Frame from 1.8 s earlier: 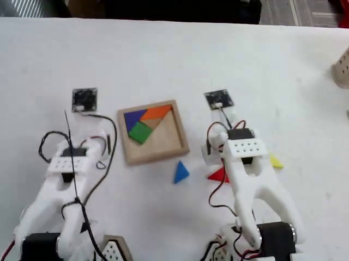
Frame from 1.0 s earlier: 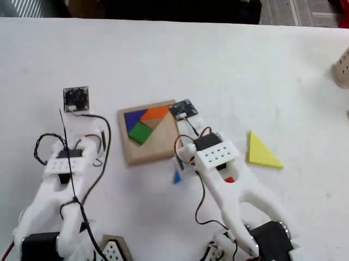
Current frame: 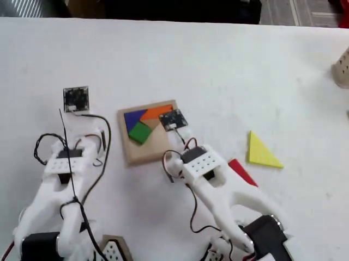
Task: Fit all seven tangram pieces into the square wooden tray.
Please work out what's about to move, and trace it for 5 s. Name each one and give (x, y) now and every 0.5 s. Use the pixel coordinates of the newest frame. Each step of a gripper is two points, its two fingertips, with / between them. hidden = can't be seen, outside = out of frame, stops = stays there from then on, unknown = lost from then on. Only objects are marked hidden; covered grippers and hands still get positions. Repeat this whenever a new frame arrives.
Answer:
blue triangle: hidden (183, 175) (189, 170) (197, 165) hidden hidden hidden hidden (135, 146) (136, 151) (138, 157)
square wooden tray: (153, 132) (153, 132) (153, 132) (153, 132) (153, 132) (153, 132) (153, 132) (153, 132) (153, 132) (155, 137) (157, 142)
purple triangle: (133, 118) (133, 118) (133, 118) (133, 118) hidden hidden hidden hidden (133, 118) (134, 122) (136, 128)
orange parallelogram: (156, 113) (156, 113) (156, 113) (156, 113) (156, 113) (156, 113) (156, 113) (156, 113) (156, 113) (157, 117) (159, 122)
green square: (140, 133) (140, 133) (140, 133) (140, 133) hidden hidden hidden hidden (140, 132) (142, 137) (144, 142)
left gripper: (86, 148)/(80, 148) (86, 148)/(80, 148) (86, 148)/(80, 148) (86, 148)/(80, 148) (76, 147)/(71, 148) (67, 146)/(62, 148) (68, 146)/(63, 148) (72, 146)/(66, 147) (75, 146)/(70, 147) stops
right gripper: (180, 174)/(193, 169) (180, 176)/(191, 171) (187, 172)/(196, 167) (194, 166)/(203, 162) (165, 158)/(174, 153) (136, 150)/(145, 144) (153, 149)/(163, 145) (181, 151)/(192, 147) (209, 153)/(222, 150) (202, 156)/(213, 153) (185, 159)/(195, 156)

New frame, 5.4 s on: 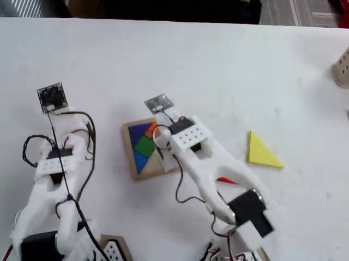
left gripper: (75, 146)/(70, 147) (75, 146)/(70, 147) (75, 146)/(70, 147) (76, 146)/(71, 147) (81, 148)/(75, 149) (85, 150)/(80, 150) (87, 155)/(82, 154) stops
right gripper: (172, 162)/(181, 158) (162, 164)/(170, 160) (154, 166)/(161, 161) (167, 166)/(175, 161) (211, 166)/(219, 165) (255, 167)/(263, 168) (257, 174)/(266, 175) (260, 174)/(268, 175) (244, 170)/(251, 166) (236, 171)/(240, 161) (241, 176)/(240, 159)

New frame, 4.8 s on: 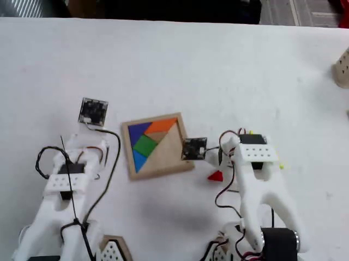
red triangle: (233, 175) (233, 175) (233, 175) (234, 174) (235, 172) (234, 171) (235, 170) (239, 166) (243, 164) (243, 164) hidden
yellow triangle: (261, 153) (261, 153) (261, 153) (261, 153) hidden hidden hidden (286, 158) (287, 160) stops
right gripper: (238, 174)/(239, 160) (241, 177)/(242, 159) (239, 177)/(242, 160) (238, 179)/(241, 162) (238, 178)/(242, 160) (237, 177)/(241, 160) (237, 176)/(242, 159) (238, 172)/(249, 156) (237, 165)/(252, 152) (239, 167)/(253, 154) (239, 168)/(254, 157)

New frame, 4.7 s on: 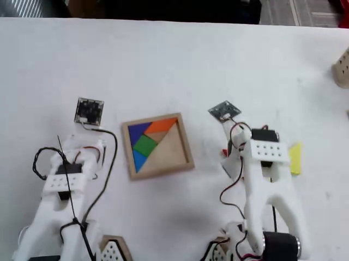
red triangle: (243, 164) hidden hidden (245, 163) (245, 163) (244, 164) (244, 169) (245, 176) stops
right gripper: (240, 170)/(254, 158) (239, 167)/(253, 157) (238, 165)/(253, 157) (240, 166)/(256, 158) (240, 166)/(256, 159) (240, 166)/(256, 158) (242, 165)/(256, 159) (244, 166)/(257, 162) (245, 171)/(257, 169) (245, 176)/(257, 176) (245, 177)/(257, 177)

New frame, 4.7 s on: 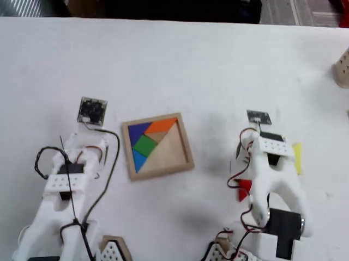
red triangle: (244, 175) (243, 173) (242, 171) (242, 169) (243, 168) (244, 168) (243, 168) (243, 168) (243, 168) (231, 161) (209, 147)
right gripper: (245, 178)/(257, 178) (245, 176)/(257, 176) (244, 175)/(257, 174) (244, 173)/(257, 171) (243, 170)/(256, 168) (244, 164)/(258, 162) (241, 165)/(256, 162) (240, 166)/(254, 163) (239, 167)/(252, 165) (225, 159)/(237, 157) (202, 145)/(213, 142)

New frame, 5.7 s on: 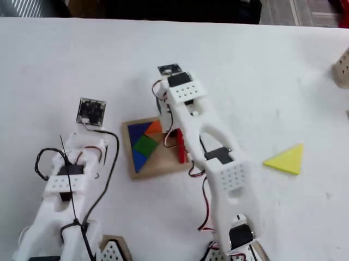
red triangle: (187, 139) hidden (194, 135) (195, 135) (196, 135) (196, 135) (196, 135) (198, 151) stops
right gripper: (177, 134)/(188, 131) (162, 137)/(177, 132) (165, 123)/(178, 119) (180, 124)/(191, 120) (197, 128)/(208, 126) (202, 126)/(212, 125) (212, 122)/(221, 121) (197, 136)/(206, 134) (208, 125)/(217, 123) (221, 149)/(230, 148) (219, 158)/(227, 156)

